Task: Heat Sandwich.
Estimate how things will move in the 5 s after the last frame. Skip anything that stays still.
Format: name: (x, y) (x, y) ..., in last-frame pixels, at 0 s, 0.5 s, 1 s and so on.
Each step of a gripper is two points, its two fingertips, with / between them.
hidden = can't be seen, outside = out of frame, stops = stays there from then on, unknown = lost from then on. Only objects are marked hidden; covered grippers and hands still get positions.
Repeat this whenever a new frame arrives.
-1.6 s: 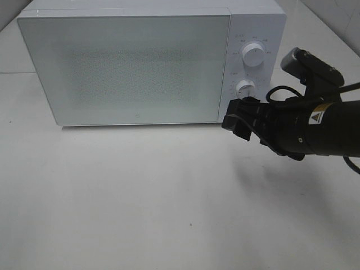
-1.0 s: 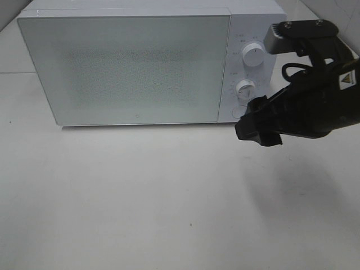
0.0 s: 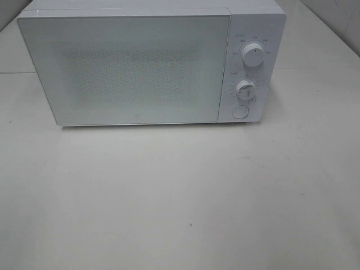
black robot gripper: outside outside outside outside outside outside outside (345, 49)/(350, 38) (312, 69)/(317, 59) (288, 96)/(292, 88) (269, 112)/(272, 106)

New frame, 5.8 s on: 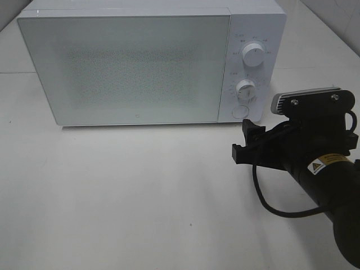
black robot gripper: (244, 126)/(247, 120) (247, 119)/(252, 113) (255, 114)/(261, 108) (260, 123)/(265, 119) (261, 132)/(264, 128) (258, 127)/(262, 123) (248, 121)/(251, 116) (240, 117)/(242, 113) (238, 115)/(241, 112) stops

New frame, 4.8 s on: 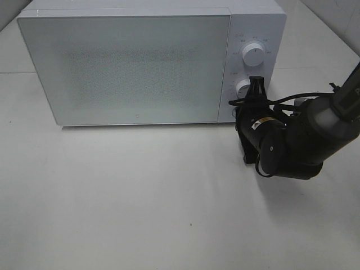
white microwave door: (129, 69) (129, 69) (116, 94) (100, 116) (76, 130) stops
black robot gripper: (238, 114)/(241, 111) (237, 114)/(240, 110) (237, 114)/(240, 110) (237, 114)/(240, 110) (237, 114)/(240, 110) (237, 114)/(239, 110) (235, 117)/(238, 112) (231, 122)/(235, 117) (227, 132)/(231, 127) (223, 146)/(227, 139) (226, 157)/(231, 150)

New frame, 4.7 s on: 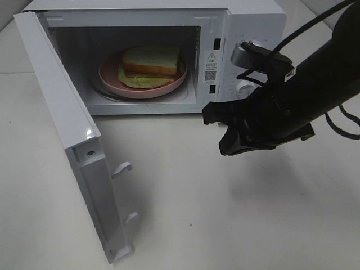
black robot gripper: (221, 152)/(226, 144) (229, 160)/(235, 154) (237, 168)/(244, 163) (236, 162)/(244, 158) (226, 146)/(233, 140) (216, 129)/(223, 123) (191, 118)/(198, 112) (171, 110)/(178, 103) (158, 108)/(165, 99) (149, 108)/(155, 94) (146, 109)/(149, 91)

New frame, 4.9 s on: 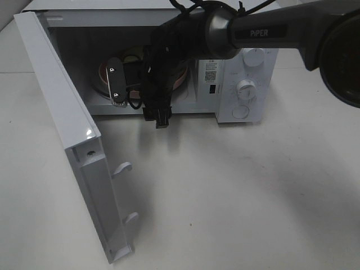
pink plate: (143, 74) (145, 74) (148, 74) (148, 74) (148, 77) (145, 84) (147, 91) (156, 98) (184, 109) (219, 119) (263, 124)
sandwich: (149, 67) (151, 67) (154, 66) (154, 66) (155, 68) (155, 73) (158, 80) (169, 87) (196, 97) (230, 107) (275, 111)
black robot gripper: (146, 111)/(150, 90) (148, 102)/(149, 93) (150, 101)/(151, 93) (150, 101)/(152, 94) (156, 105)/(157, 98) (162, 113)/(164, 105) (172, 120)/(174, 112) (190, 128)/(192, 120) (230, 141)/(232, 132) (274, 154)/(277, 144) (324, 160)/(327, 150)

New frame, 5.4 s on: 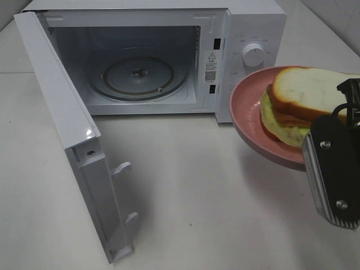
pink plate: (299, 119) (327, 121) (354, 123) (359, 136) (359, 140) (359, 149) (359, 159) (359, 169) (359, 179) (359, 183) (359, 183)
black robot gripper: (358, 152)/(359, 143) outside outside (359, 174)/(359, 166) (359, 170)/(359, 162) (359, 171)/(359, 163) (358, 174)/(359, 166) (357, 177)/(359, 169) (352, 183)/(356, 176) (348, 187)/(354, 179) (339, 191)/(356, 176)

